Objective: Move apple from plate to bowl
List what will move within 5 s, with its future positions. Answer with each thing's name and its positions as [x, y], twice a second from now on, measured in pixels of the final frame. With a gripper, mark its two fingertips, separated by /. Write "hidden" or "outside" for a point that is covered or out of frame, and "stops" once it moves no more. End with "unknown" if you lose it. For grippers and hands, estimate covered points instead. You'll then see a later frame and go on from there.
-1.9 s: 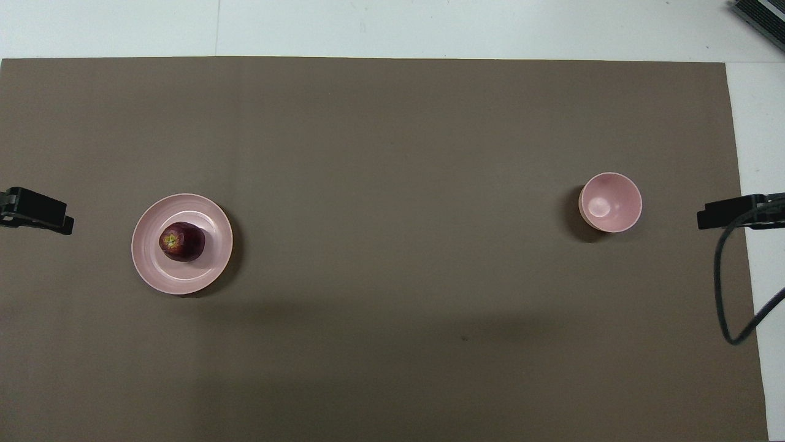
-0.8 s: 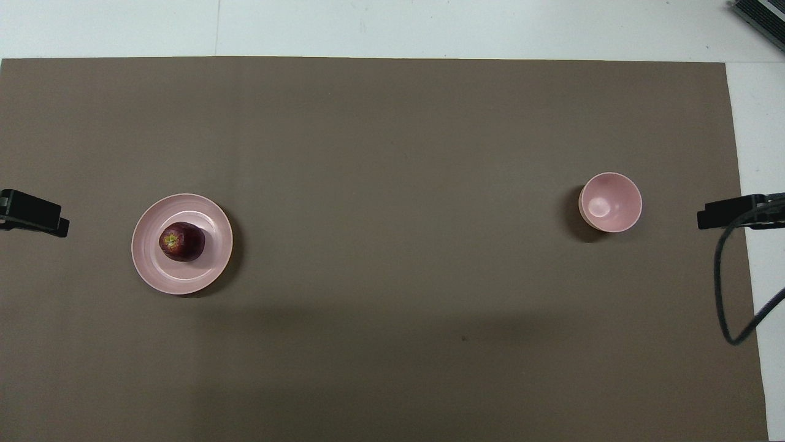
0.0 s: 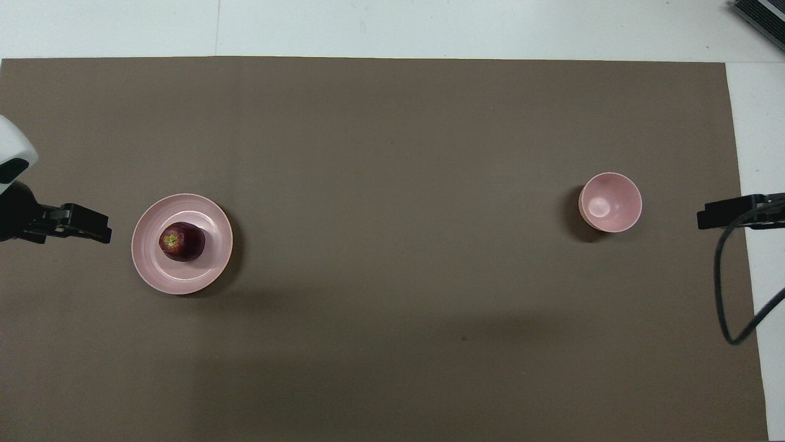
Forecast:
dark red apple: [182, 242] [182, 242] [182, 242] [182, 242] [180, 243] [178, 248] [177, 241] [179, 231] [198, 223] [237, 225] [303, 216]
robot's left gripper: [101, 234]/[38, 235] [139, 235]/[84, 235] [174, 231]/[125, 230] [197, 232]/[152, 232] [200, 242]/[156, 243] [196, 247]/[160, 251] [188, 240]/[151, 245] [200, 224]/[164, 233] [216, 218]/[179, 233] [272, 210]/[242, 240] [329, 194]/[304, 235]
robot's right gripper: [781, 219]/[710, 221] [781, 219]/[710, 221] [781, 219]/[710, 221] [781, 219]/[710, 221] [781, 219]/[710, 221] [781, 219]/[710, 221] [781, 219]/[710, 221] [781, 219]/[710, 221] [756, 222]/[690, 233] [678, 236]/[631, 246] [596, 247]/[566, 248]

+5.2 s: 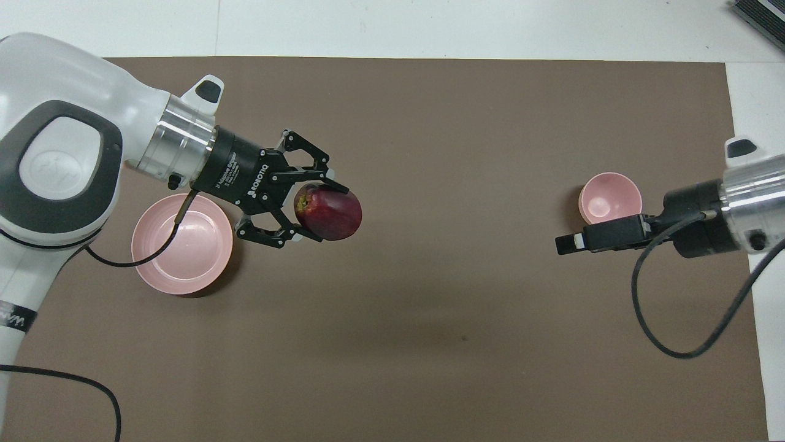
dark red apple: [328, 212] [400, 222] [440, 225] [467, 225] [474, 225] [479, 224] [491, 222] [505, 223] [545, 225] [612, 219] [622, 196]
robot's left gripper: [354, 190]/[332, 234] [418, 201]/[400, 251] [438, 193]/[426, 246] [476, 196]/[471, 249] [480, 196]/[475, 249] [495, 193]/[495, 246] [496, 192]/[497, 245] [487, 178]/[491, 246] [447, 170]/[449, 234] [378, 181]/[363, 237] [326, 194]/[295, 236]
robot's right gripper: [569, 244]/[544, 242] [520, 236]/[502, 217] [498, 236]/[480, 206] [497, 231]/[482, 192] [500, 223]/[485, 181] [493, 226]/[478, 191] [496, 226]/[480, 193] [514, 227]/[496, 196] [578, 225]/[561, 202] [626, 195]/[593, 195] [646, 167]/[609, 187]

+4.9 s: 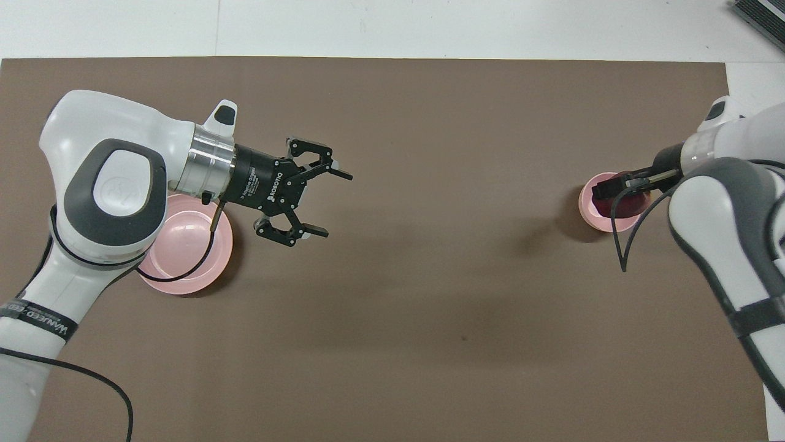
dark red apple: [619, 198] [636, 183] [634, 185] [619, 197] [617, 200] stops
robot's left gripper: [331, 189]/[303, 234] [281, 212]/[238, 232] [246, 208]/[197, 220] [198, 206]/[147, 213] [166, 231]/[108, 234] [159, 238]/[99, 242] [145, 232]/[84, 237] [87, 204]/[21, 209] [83, 205]/[16, 207] [97, 210]/[28, 209] [92, 211]/[23, 210]
robot's right gripper: [644, 169]/[606, 188] [646, 168]/[611, 190] [638, 173]/[604, 194] [630, 179]/[597, 200] [630, 182]/[597, 202] [630, 184]/[597, 203] [629, 186]/[596, 204] [629, 187]/[596, 205] [631, 186]/[594, 206] [632, 185]/[593, 206] [645, 177]/[599, 192]

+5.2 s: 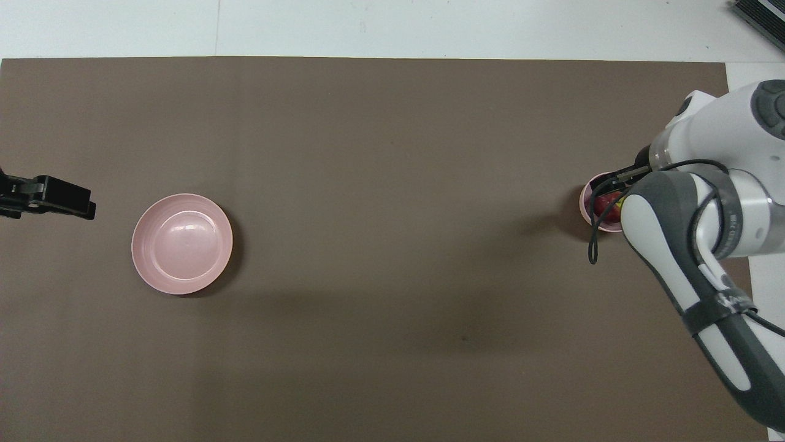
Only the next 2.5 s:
robot's right gripper: [651, 178]/[603, 190] [745, 191]/[684, 198] outside/[721, 253] [770, 265]/[700, 259] [765, 240]/[696, 241] [768, 224]/[698, 224]

